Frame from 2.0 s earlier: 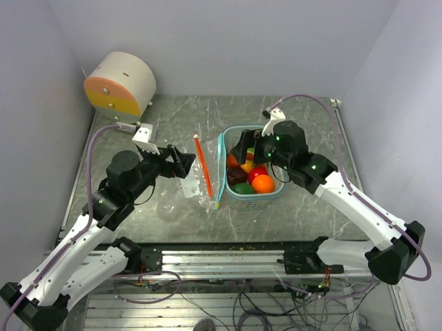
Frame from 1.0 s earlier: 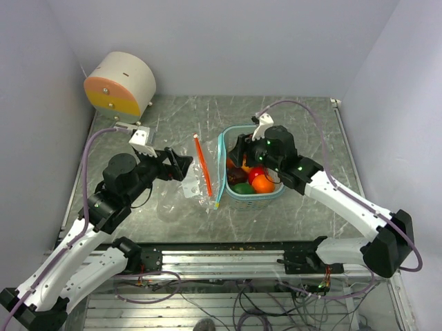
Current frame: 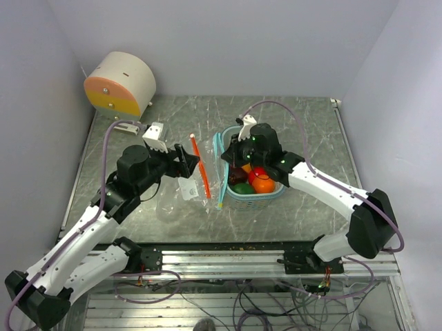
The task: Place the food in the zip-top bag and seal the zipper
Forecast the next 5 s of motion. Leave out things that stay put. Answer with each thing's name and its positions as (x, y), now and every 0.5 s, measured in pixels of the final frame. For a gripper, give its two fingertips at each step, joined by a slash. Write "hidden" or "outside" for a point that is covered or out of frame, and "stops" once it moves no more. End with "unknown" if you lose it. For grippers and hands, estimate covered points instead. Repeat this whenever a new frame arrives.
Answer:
clear bag with blue zipper: (195, 172) (205, 162) (209, 157) (208, 157) (207, 157) (206, 157) (205, 158) (204, 159) (199, 159) (192, 160) (190, 159)
clear bag with orange zipper: (178, 173) (174, 192) (173, 200) stops
robot's left gripper: (178, 152)/(198, 156) (189, 141)/(208, 146) (189, 150)/(211, 154) (195, 158)/(217, 161) (185, 157)/(207, 159) (185, 151)/(205, 152) (193, 155)/(211, 155) (197, 156)/(210, 156) (187, 152)/(187, 152) (184, 155)/(184, 155) (171, 151)/(172, 151)
robot's right gripper: (222, 156)/(222, 156) (218, 143)/(218, 143) (212, 138)/(212, 138) (210, 139)/(210, 139) (211, 140)/(211, 140) (211, 141)/(211, 141) (210, 144)/(210, 144) (210, 144)/(210, 144) (219, 146)/(219, 146) (200, 155)/(210, 151) (203, 158)/(213, 155)

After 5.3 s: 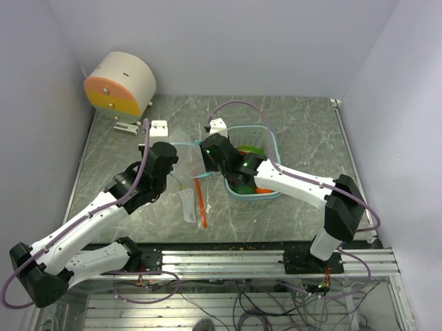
light blue plastic basket: (253, 166) (253, 166) (253, 166) (253, 166) (254, 166) (250, 165) (244, 163) stops
watermelon slice: (251, 158) (251, 158) hidden hidden (251, 158) (251, 153) (251, 148) (245, 143) (226, 141) (207, 138) (200, 146)
green avocado: (243, 190) (243, 190) (243, 190) (243, 189) (244, 189) (236, 185) (226, 179) stops
dark maroon apple: (237, 176) (237, 176) (237, 176) (238, 176) (238, 175) (235, 171) (230, 166) stops
round orange: (262, 184) hidden (262, 184) (263, 184) (264, 184) (259, 183) (251, 182) stops
bright red apple: hidden hidden (258, 176) (259, 176) (260, 176) (253, 175) (244, 173) (251, 175) stops
small orange pumpkin: hidden hidden (234, 161) (235, 160) (235, 159) (236, 156) (236, 153) (236, 152) hidden hidden hidden
robot's left gripper: (158, 151)/(158, 151) (163, 152)/(163, 152) (171, 155)/(171, 155) (169, 154)/(170, 154) (170, 154)/(171, 154) (171, 153)/(171, 153) (171, 154)/(172, 154) (178, 154)/(178, 154) (185, 150)/(186, 150) stops
robot's right gripper: (208, 158)/(218, 155) (190, 167)/(202, 161) (209, 152)/(229, 143) (239, 149)/(261, 145) (244, 155)/(264, 149) (247, 152)/(257, 149) (255, 142)/(258, 141) (249, 136)/(252, 135) (216, 141)/(218, 139) (210, 137)/(213, 135) (203, 144)/(209, 141)

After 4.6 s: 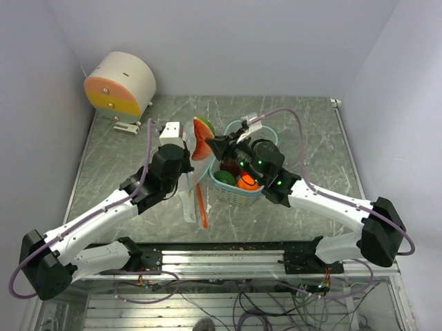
clear bag with blue zipper: (195, 153) (195, 154) (195, 156) (192, 151) (190, 152) (189, 163) (189, 169) (187, 170) stops
light blue plastic basket: (243, 162) (243, 162) (243, 162) (243, 162) (244, 162) (245, 162) (246, 163) (248, 164) (250, 165) stops
watermelon slice: (203, 138) (199, 148) (195, 158) (190, 155) (188, 155) (188, 168) (187, 175) (185, 175) stops
green avocado: (224, 179) (224, 179) (224, 179) (224, 179) (225, 179) (227, 181) (230, 182) (235, 184) (240, 187) stops
dark maroon apple: (230, 166) (230, 166) (230, 166) (230, 166) (230, 166) (230, 166) (231, 167) (232, 170) (234, 173) stops
round orange: (249, 183) (249, 183) (249, 183) (249, 183) (249, 183) (251, 182) (253, 182) (256, 183) (260, 184) stops
bright red apple: (251, 175) (251, 175) (251, 175) (251, 175) (251, 175) hidden hidden hidden hidden (261, 176) hidden
robot's left gripper: (188, 151)/(189, 151) (189, 151)/(189, 151) (186, 149)/(187, 149) (180, 148)/(180, 148) (181, 148)/(182, 148) (179, 154)/(180, 154) (179, 156)/(180, 156) (176, 155)/(176, 155) (172, 156)/(173, 156) stops
robot's right gripper: (209, 138)/(213, 137) (199, 145)/(212, 140) (214, 143)/(235, 136) (234, 157)/(253, 151) (221, 174)/(236, 166) (217, 171)/(222, 168) (240, 165)/(244, 164) (225, 175)/(243, 167) (220, 186)/(235, 180) (237, 171)/(245, 168) (236, 176)/(255, 169)

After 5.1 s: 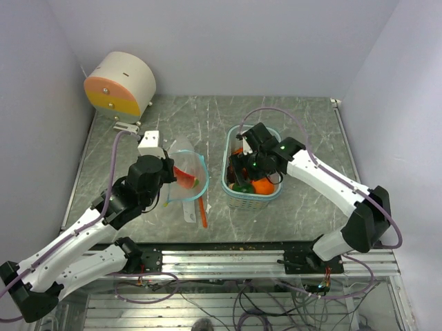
clear bag with blue zipper: (185, 171) (184, 171) (185, 171) (189, 174) (199, 173) (206, 168) (206, 165) (203, 165) (200, 160) (199, 163) (200, 164)
light blue plastic basket: (252, 167) (259, 173) (260, 173) stops
watermelon slice: (182, 177) (181, 176) (181, 177) (186, 182) (197, 181) (206, 173) (205, 168) (197, 172) (193, 168) stops
green avocado: (243, 189) (251, 191) (254, 181) (248, 174) (234, 173) (222, 170) (219, 164) hidden hidden hidden hidden
dark maroon apple: (235, 174) (242, 181) (244, 181) stops
round orange: (262, 185) (270, 195) (270, 195) (268, 197) stops
small orange pumpkin: (239, 156) (244, 163) (246, 164) hidden hidden hidden hidden hidden (249, 165) (249, 165) hidden
pink peach: (236, 190) hidden (245, 198) stops
robot's left gripper: (172, 159)/(172, 159) (171, 159)/(171, 159) (170, 159)/(170, 159) (177, 160)/(177, 160) (195, 154)/(195, 154) (203, 152)/(203, 152) (204, 150)/(205, 150) (196, 153)/(197, 152) (188, 149)/(188, 148) stops
robot's right gripper: (237, 184)/(256, 176) (236, 198)/(249, 193) (244, 174)/(258, 170) (237, 159)/(250, 154) (215, 169)/(223, 163) (206, 164)/(217, 159) (202, 146)/(225, 143) (205, 154)/(227, 146) (242, 160)/(265, 159) (239, 172)/(256, 169) (239, 173)/(247, 171)

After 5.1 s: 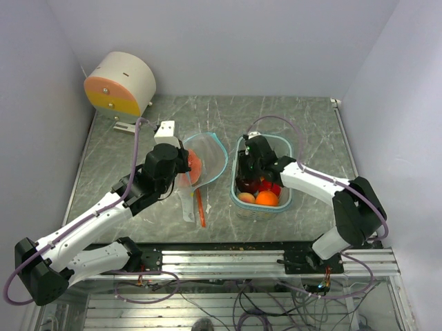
dark maroon apple: (247, 183) (251, 187) (249, 186) (246, 185) (245, 183) (245, 183) (243, 185) (244, 182) (239, 170) (231, 158) (216, 161)
robot's right gripper: (240, 173)/(246, 171) (254, 159)/(254, 159) (246, 183)/(261, 178) (239, 191)/(254, 186) (247, 183)/(255, 180) (241, 176)/(261, 168) (236, 191)/(254, 181) (238, 184)/(250, 178) (242, 165)/(256, 159) (230, 161)/(239, 151) (210, 162)/(218, 154)

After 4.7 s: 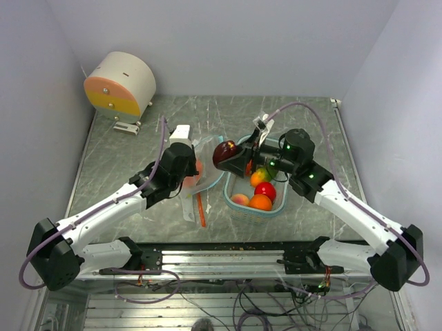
watermelon slice: (193, 172) (195, 170) (197, 169) (199, 167) (200, 170) (200, 171) (200, 171) (201, 172) stops
dark maroon apple: (225, 154) (210, 166) (199, 174) (199, 174) (198, 178) (197, 179) (196, 179) (199, 180) (202, 178) stops
green and yellow mango: (263, 175) (263, 175) (263, 175) (263, 175) (263, 176) (263, 173) (256, 164) (243, 156) (232, 158) (222, 164) (217, 174)
bright red apple: (265, 192) (265, 192) (265, 192) (265, 192) (266, 191) (269, 188) (267, 173) (265, 169) stops
robot's left gripper: (194, 158)/(194, 158) (196, 151)/(196, 151) (196, 151)/(197, 151) (189, 148)/(190, 148) (191, 153)/(192, 153) (188, 153)/(189, 153) (187, 154)/(187, 154) (191, 155)/(192, 155) (198, 151)/(199, 151) (199, 150)/(199, 150) (196, 149)/(196, 149)
robot's right gripper: (220, 162)/(227, 151) (207, 161)/(218, 154) (215, 156)/(236, 146) (242, 163)/(266, 160) (254, 172)/(275, 170) (264, 169)/(268, 168) (251, 156)/(259, 154) (241, 151)/(249, 148) (219, 156)/(224, 151) (211, 161)/(227, 153) (233, 151)/(257, 145)

